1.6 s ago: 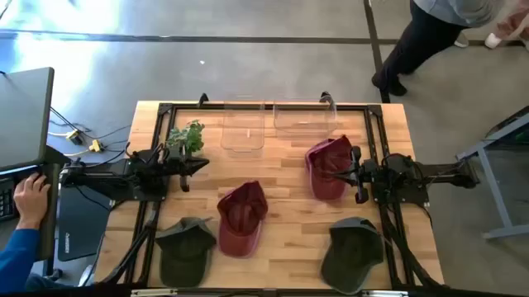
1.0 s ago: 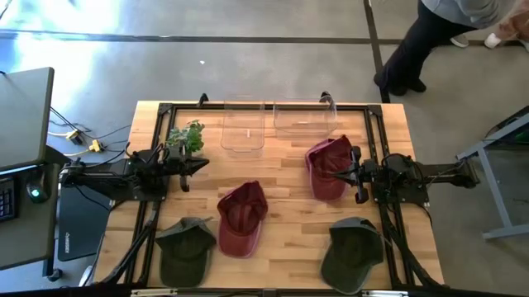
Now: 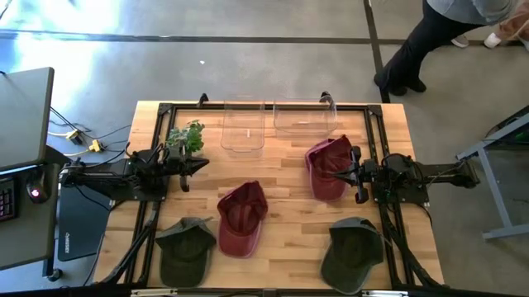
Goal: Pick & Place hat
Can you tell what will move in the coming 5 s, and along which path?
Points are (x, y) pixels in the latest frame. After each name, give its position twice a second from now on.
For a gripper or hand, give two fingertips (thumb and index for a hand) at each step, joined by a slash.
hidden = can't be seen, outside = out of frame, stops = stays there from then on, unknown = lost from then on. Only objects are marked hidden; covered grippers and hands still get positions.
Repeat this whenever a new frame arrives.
maroon baseball cap: (242, 219) (242, 219) (242, 219) (242, 219) (242, 219) (242, 219) (243, 219) (256, 214) (272, 208) (286, 202) (290, 202)
robot's left gripper: (210, 162)/(210, 162) (207, 153)/(207, 153) (206, 147)/(206, 147) (224, 156)/(224, 156) (234, 194)/(234, 195) (249, 227)/(259, 235) (253, 241)/(266, 247) (237, 231)/(246, 237) (244, 236)/(245, 236) (266, 226)/(266, 226) (272, 221)/(272, 221)

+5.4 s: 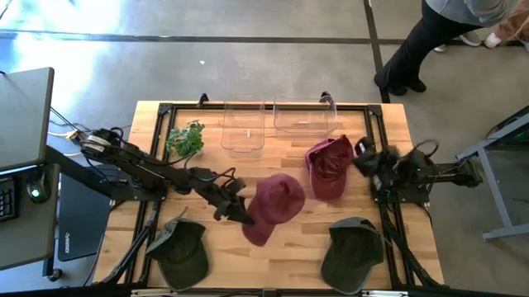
maroon baseball cap: (274, 207) (272, 204) (269, 201) (267, 198) (266, 197) (265, 197) (265, 196) (268, 188) (271, 185) (268, 197) (273, 199)
robot's left gripper: (255, 225)/(255, 225) (247, 231)/(247, 231) (247, 217)/(247, 217) (247, 216)/(247, 216) (248, 215)/(248, 215) (247, 216)/(247, 216) (245, 219)/(245, 219) (240, 216)/(240, 216) (240, 185)/(237, 192) (216, 159)/(216, 171) (220, 182)/(219, 194)
robot's right gripper: (350, 159)/(350, 159) (343, 147)/(343, 147) (306, 202)/(304, 196) (289, 198)/(292, 186) (281, 189)/(287, 177) (275, 186)/(279, 173) (270, 181)/(270, 180) (288, 194)/(288, 194) (287, 195)/(287, 195) (268, 162)/(268, 162) (274, 215)/(274, 215)

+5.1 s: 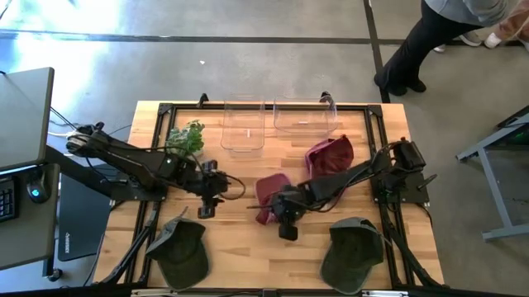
robot's left gripper: (225, 188)/(224, 200) (241, 201)/(244, 211) (249, 218)/(257, 222) (267, 214)/(275, 214) (263, 212)/(264, 212) (268, 211)/(268, 211) (263, 206)/(263, 206) (255, 210)/(255, 210) (250, 207)/(254, 208) (248, 216)/(251, 224) (255, 237)/(250, 247)
robot's right gripper: (275, 222)/(275, 219) (285, 221)/(287, 213) (286, 207)/(286, 206) (291, 209)/(292, 209) (291, 207)/(291, 207) (286, 202)/(286, 202) (280, 216)/(280, 216) (277, 205)/(277, 205) (275, 210)/(275, 210) (281, 207)/(281, 203) (289, 214)/(289, 208)

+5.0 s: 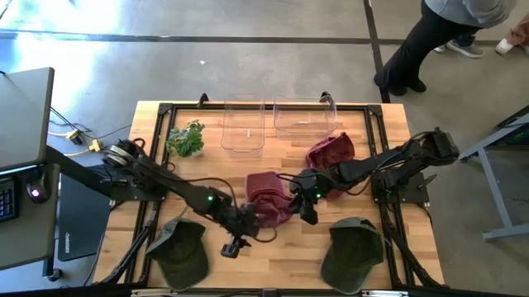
maroon baseball cap: (269, 200) (269, 200) (269, 200) (268, 200) (268, 200) (269, 200) (271, 200) (268, 194) (272, 200) (276, 211) (278, 212)
robot's left gripper: (255, 237)/(251, 247) (259, 221)/(255, 231) (260, 217)/(257, 224) (260, 221)/(260, 221) (256, 225)/(256, 225) (262, 222)/(261, 231) (271, 205)/(274, 223) (270, 197)/(277, 212) (266, 211)/(267, 216) (272, 226)/(272, 226) (284, 217)/(284, 217)
robot's right gripper: (289, 214)/(289, 208) (291, 215)/(291, 209) (294, 219)/(293, 214) (295, 223)/(289, 212) (285, 224)/(279, 216) (282, 218)/(282, 218) (285, 211)/(284, 211) (276, 197)/(276, 197) (282, 203)/(282, 203) (306, 205)/(298, 197) (297, 199)/(292, 185)

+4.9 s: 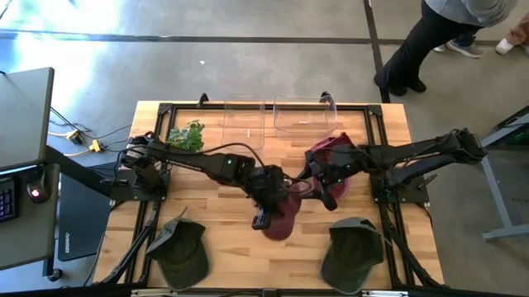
maroon baseball cap: (279, 212) (277, 214) (285, 210) (293, 191) (288, 154) (306, 106) (295, 111) (299, 116) stops
robot's left gripper: (284, 217)/(284, 217) (284, 218)/(284, 218) (282, 217)/(282, 217) (249, 189)/(249, 197) (248, 157)/(248, 165) (248, 141)/(249, 149) (252, 128)/(253, 136) (251, 123)/(253, 131) (250, 124)/(253, 130) (252, 127)/(254, 134) (255, 118)/(258, 124)
robot's right gripper: (297, 199)/(292, 185) (292, 211)/(283, 198) (291, 216)/(290, 216) (296, 202)/(296, 202) (293, 143)/(293, 143) (309, 95)/(309, 95) (298, 100)/(298, 100) (311, 118)/(311, 118) (314, 120)/(318, 120) (308, 82)/(308, 82) (307, 96)/(307, 96)

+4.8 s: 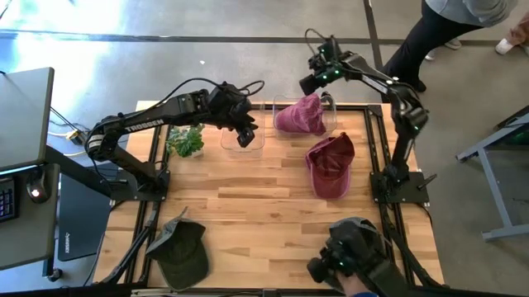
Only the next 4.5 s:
hand on the right: (337, 272)/(350, 267) (345, 291)/(357, 287) (346, 290)/(358, 288) outside outside outside outside outside outside outside
robot's left gripper: (255, 120)/(258, 126) (254, 117)/(258, 123) (254, 118)/(258, 123) (247, 121)/(251, 127) (244, 123)/(248, 129) (242, 125)/(245, 131) (236, 130)/(239, 136) (236, 142)/(238, 149) (242, 159)/(243, 167) (244, 169)/(247, 176)
robot's right gripper: (305, 85)/(305, 85) (311, 109)/(311, 109) (316, 109)/(316, 109) (315, 129)/(315, 129) (319, 132)/(319, 131) (323, 147)/(323, 147) (325, 137)/(325, 137) (325, 174)/(325, 173) (343, 233)/(341, 216) (349, 226)/(347, 214)

